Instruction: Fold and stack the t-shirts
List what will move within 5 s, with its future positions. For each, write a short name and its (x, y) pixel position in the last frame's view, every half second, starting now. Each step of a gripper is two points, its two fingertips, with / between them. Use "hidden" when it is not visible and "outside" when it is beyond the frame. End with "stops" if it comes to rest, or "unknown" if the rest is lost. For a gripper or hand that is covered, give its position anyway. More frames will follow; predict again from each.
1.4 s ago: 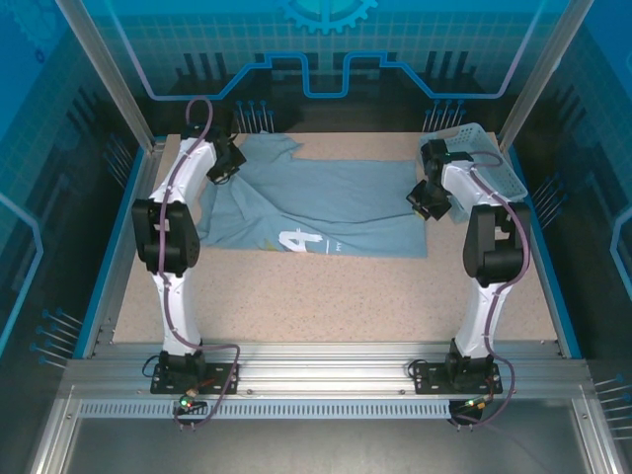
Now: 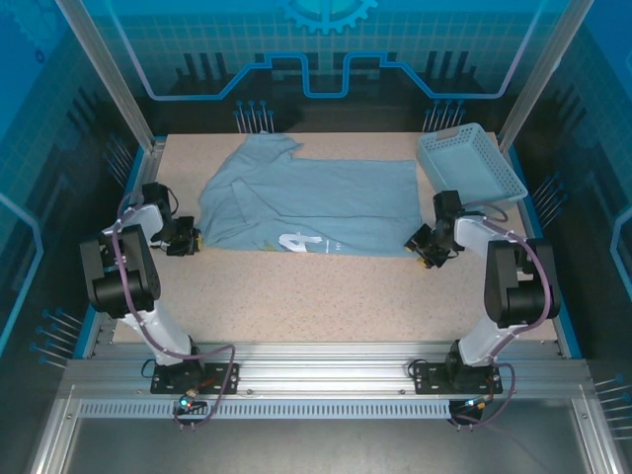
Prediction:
light blue t-shirt: (305, 202) (305, 212) (304, 221) (304, 229) (304, 229) (304, 229) (304, 229) (305, 229) (308, 227) stops
robot's left gripper: (199, 246)/(199, 244) (191, 246)/(191, 246) (187, 271)/(188, 270) (203, 263)/(213, 246) (242, 263)/(248, 251) (252, 249)/(252, 248) (266, 235)/(266, 235) (283, 224)/(284, 224) (291, 216)/(291, 216) (261, 230)/(277, 218) (228, 267)/(233, 259)
robot's right gripper: (409, 250)/(418, 259) (419, 254)/(419, 254) (428, 269)/(428, 269) (417, 259)/(432, 271) (402, 249)/(415, 258) (398, 250)/(411, 259) (394, 242)/(406, 250) (395, 242)/(406, 250) (395, 243)/(407, 251) (404, 246)/(416, 255) (402, 264)/(411, 272)

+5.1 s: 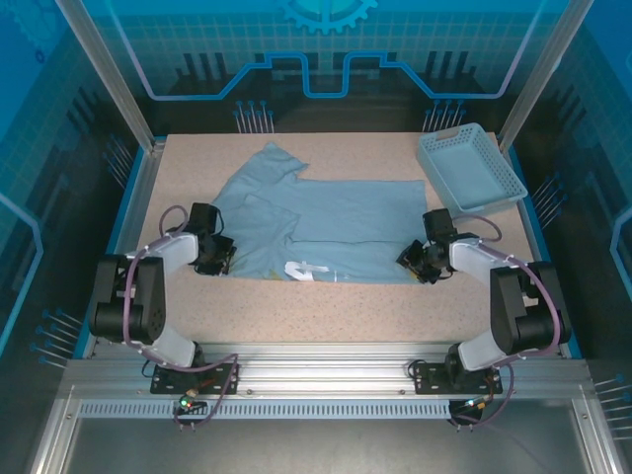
light blue t-shirt: (310, 225) (309, 226) (308, 226) (302, 232) (294, 240) (286, 248) stops
robot's left gripper: (228, 267)/(231, 259) (228, 273)/(229, 265) (228, 269)/(231, 260) (226, 258)/(228, 249) (208, 278)/(209, 270) (196, 296)/(200, 283) (193, 306)/(200, 293) (188, 308)/(192, 300) (172, 305)/(176, 296) (192, 203)/(198, 192) (206, 172)/(215, 159)
robot's right gripper: (402, 265)/(411, 273) (404, 264)/(413, 271) (403, 264)/(411, 271) (401, 263)/(410, 270) (402, 268)/(411, 275) (408, 286)/(418, 292) (386, 270)/(396, 275) (380, 276)/(390, 281) (385, 278)/(395, 283) (378, 215)/(390, 220) (388, 187)/(401, 193)

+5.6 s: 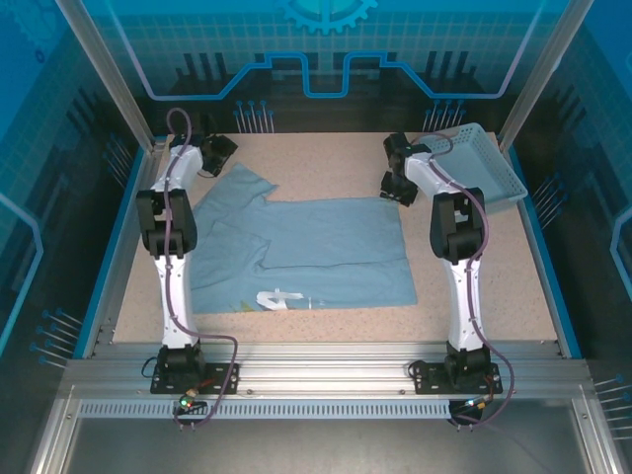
light blue t-shirt: (283, 249) (283, 249) (283, 249) (283, 250) (283, 251) (284, 257) (286, 266) (287, 274) stops
robot's left gripper: (221, 166)/(232, 152) (220, 163)/(231, 150) (230, 176)/(241, 165) (233, 184)/(233, 184) (221, 179)/(221, 178) (205, 208)/(205, 208) (186, 242)/(186, 241) (186, 275)/(186, 275) (187, 290)/(188, 290) (181, 290)/(192, 279) (255, 247)/(265, 240)
robot's right gripper: (389, 199)/(400, 203) (393, 199)/(393, 199) (391, 200)/(391, 200) (390, 196)/(390, 196) (390, 196)/(390, 196) (397, 204)/(397, 204) (402, 223)/(402, 223) (405, 243)/(406, 244) (410, 256)/(419, 259) (397, 244)/(411, 254) (396, 256)/(410, 273)

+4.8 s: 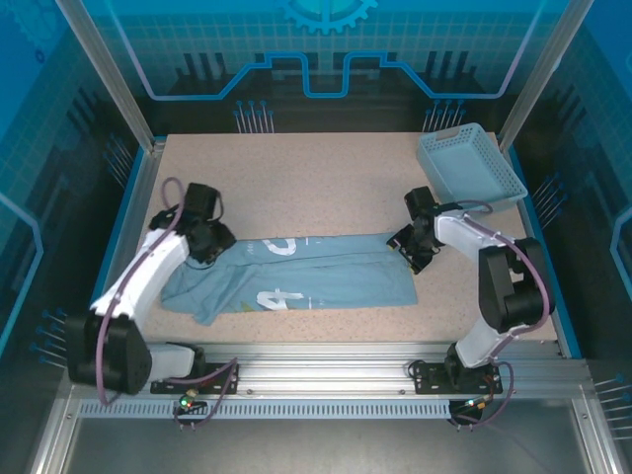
light blue t-shirt: (287, 275) (287, 275) (287, 275) (287, 275) (291, 277) (291, 277) (302, 268) (321, 250) stops
robot's left gripper: (217, 252)/(228, 244) (262, 250)/(275, 245) (262, 272)/(269, 269) (264, 260)/(270, 258) (269, 275)/(275, 273) (234, 244)/(240, 239) (246, 251)/(251, 247) (259, 220)/(267, 214) (233, 252)/(240, 246) (257, 240)/(265, 233) (262, 244)/(269, 237)
robot's right gripper: (394, 251)/(408, 266) (402, 265)/(411, 276) (415, 276)/(420, 282) (380, 251)/(383, 254) (389, 274)/(392, 277) (384, 254)/(388, 257) (393, 249)/(398, 252) (408, 218)/(414, 222) (392, 224)/(399, 228) (376, 223)/(390, 230) (364, 220)/(379, 227)

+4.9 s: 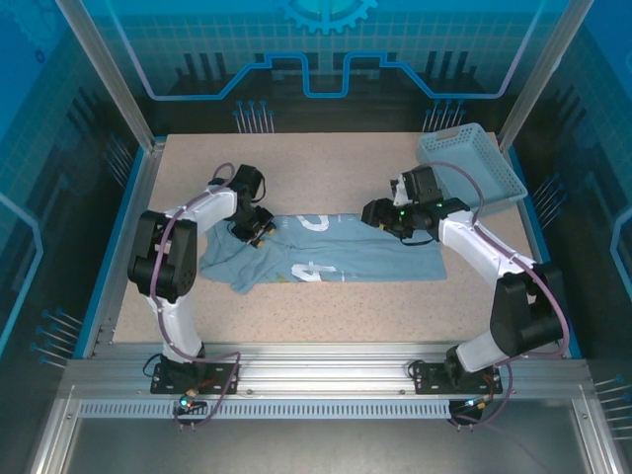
robot's left gripper: (262, 243)/(269, 236) (265, 243)/(266, 243) (274, 253)/(274, 253) (288, 268)/(288, 268) (290, 285)/(297, 276) (266, 267)/(272, 261) (281, 291)/(286, 287) (248, 265)/(253, 258) (225, 256)/(231, 248) (224, 261)/(231, 253) (227, 254)/(228, 254)
robot's right gripper: (364, 218)/(379, 225) (364, 219)/(378, 226) (364, 221)/(379, 228) (367, 230)/(381, 237) (369, 234)/(383, 241) (366, 236)/(381, 243) (364, 236)/(378, 243) (363, 236)/(377, 243) (355, 235)/(369, 242) stops

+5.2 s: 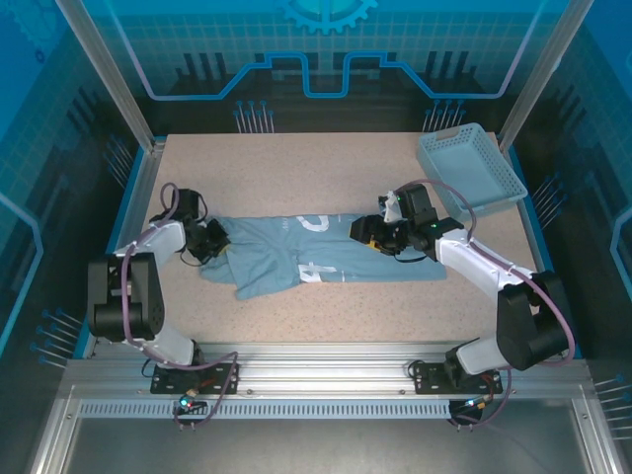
light blue t-shirt: (321, 251) (321, 250) (321, 249) (322, 249) (323, 248) (328, 242) (342, 236) (342, 236) (341, 237) (335, 232) (332, 229)
robot's left gripper: (226, 247)/(226, 246) (222, 227)/(223, 227) (223, 216)/(223, 216) (208, 226)/(221, 219) (246, 236)/(249, 234) (258, 214)/(260, 212) (308, 168)/(311, 163) (299, 170)/(301, 167) (303, 200)/(305, 197) (321, 180)/(323, 176) (303, 189)/(310, 175)
robot's right gripper: (350, 234)/(364, 242) (349, 234)/(364, 242) (349, 234)/(364, 241) (357, 233)/(371, 240) (387, 230)/(399, 235) (398, 249)/(409, 254) (364, 278)/(377, 285) (370, 240)/(382, 245) (369, 249)/(379, 253) (354, 257)/(363, 264) (366, 239)/(380, 248)

